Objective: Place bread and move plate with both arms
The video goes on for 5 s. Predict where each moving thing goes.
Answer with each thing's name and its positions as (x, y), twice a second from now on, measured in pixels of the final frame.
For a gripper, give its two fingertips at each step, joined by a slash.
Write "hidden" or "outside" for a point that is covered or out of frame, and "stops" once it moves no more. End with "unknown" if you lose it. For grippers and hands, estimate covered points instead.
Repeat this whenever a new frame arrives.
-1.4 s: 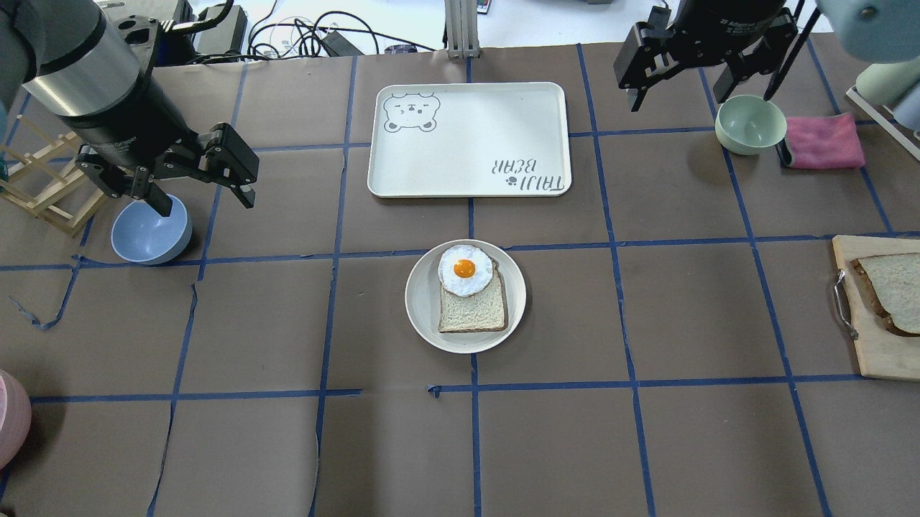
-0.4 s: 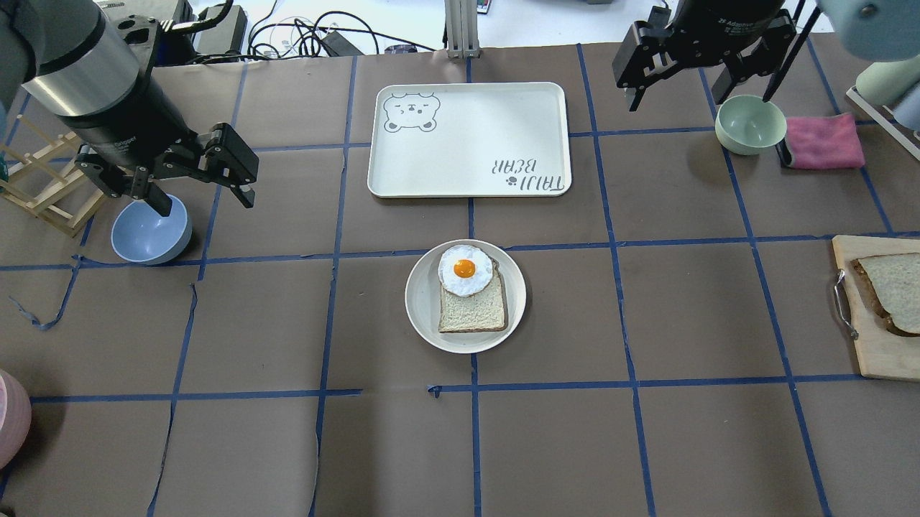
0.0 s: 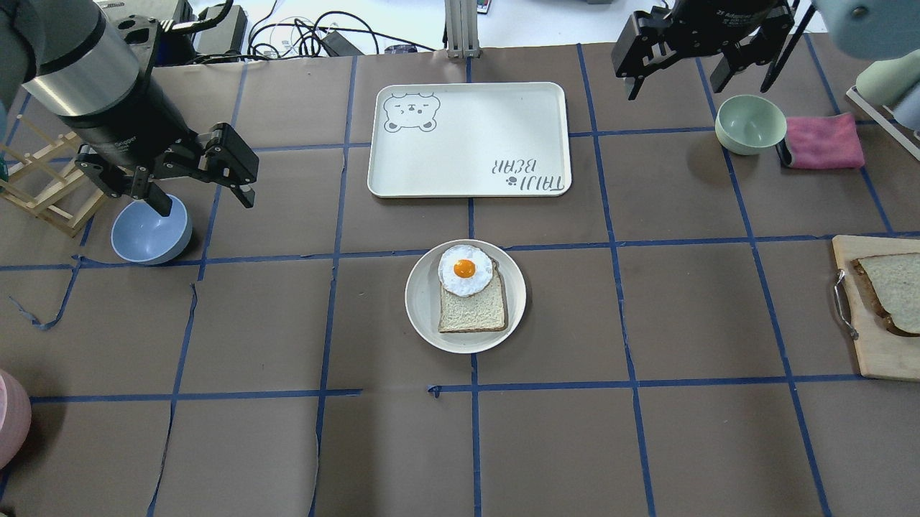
robot's right gripper: (632, 93)/(711, 87) (636, 104)/(714, 99) (657, 99)/(736, 98) (654, 94)/(735, 93) (636, 102)/(716, 101) (749, 151)/(824, 155) (858, 230)/outside (855, 283)/(912, 284) (862, 299)/(899, 296) (867, 305)/(895, 302) (871, 306)/(889, 304)

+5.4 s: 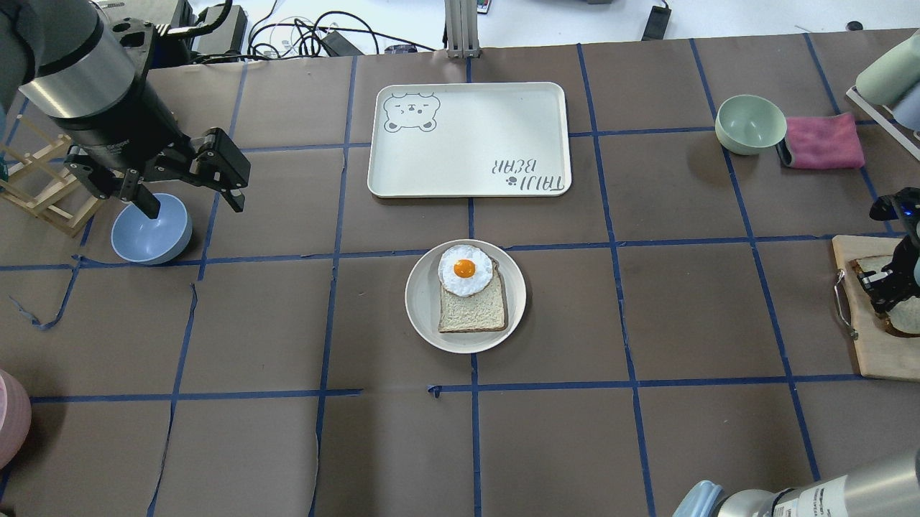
bread slice with dark crust: (894, 293) (913, 281) (866, 246) (715, 227) hidden hidden hidden hidden hidden (473, 292) (473, 292)
robot's left gripper: (161, 213)/(239, 206) (162, 213)/(239, 206) (162, 213)/(239, 206) (163, 214)/(240, 207) (165, 215)/(242, 208) (166, 215)/(243, 209) (166, 216)/(243, 209) (164, 217)/(240, 211) (156, 217)/(234, 213) (158, 219)/(234, 215) (192, 218)/(263, 211)
robot's right gripper: (878, 306)/(881, 305) (901, 293)/(905, 293) (863, 245)/(867, 244) (694, 214)/(697, 214) (528, 258)/(532, 258) (456, 275)/(459, 275) (445, 285)/(448, 285) (448, 293)/(452, 294) (426, 286)/(454, 289) (456, 218)/(516, 221) (588, 148)/(657, 146)

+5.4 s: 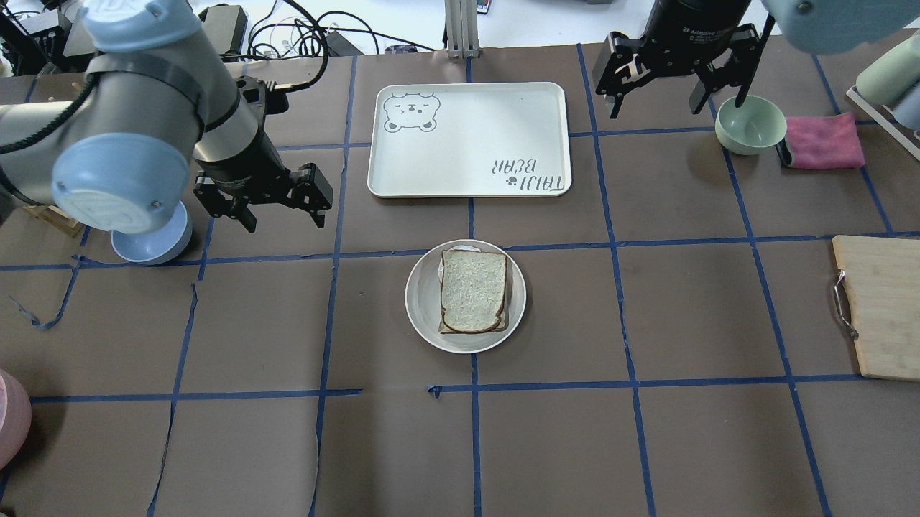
bread slice with dark crust: (473, 292) (473, 292) (473, 292) (473, 292) (473, 292) (476, 279) (481, 259) (486, 238) (482, 190) (478, 141) (486, 124)
round white plate: (466, 296) (466, 296) (466, 296) (466, 296) (466, 296) (468, 284) (470, 266) (473, 247) (470, 198) (467, 150) (476, 133)
square bread slice: (473, 297) (473, 297) (473, 297) (473, 297) (473, 297) (475, 286) (478, 267) (480, 248) (477, 200) (474, 153) (483, 136)
fried egg: hidden hidden hidden hidden hidden hidden hidden (471, 222) (466, 176) (461, 129) (469, 114)
robot's left gripper: (255, 228)/(318, 223) (309, 250)/(366, 249) (357, 266)/(409, 264) (378, 295)/(419, 294) (387, 302)/(423, 301) (407, 305)/(415, 305) (416, 284)/(419, 283) (415, 250)/(417, 250) (398, 195)/(400, 194) (409, 158)/(411, 157) (426, 148)/(428, 147)
robot's right gripper: (614, 112)/(690, 109) (629, 105)/(706, 94) (633, 105)/(711, 93) stops

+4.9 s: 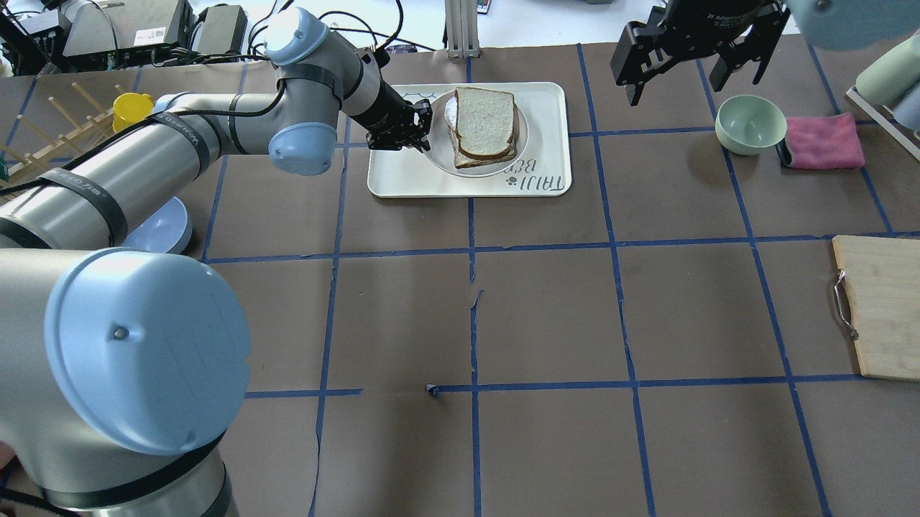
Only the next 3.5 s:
robot's left gripper: (424, 148)/(426, 146) (430, 154)/(432, 153) (421, 148)/(437, 137) (372, 138)/(414, 117) (328, 140)/(380, 123) (273, 184)/(336, 170) (226, 216)/(295, 211) (211, 228)/(283, 225)

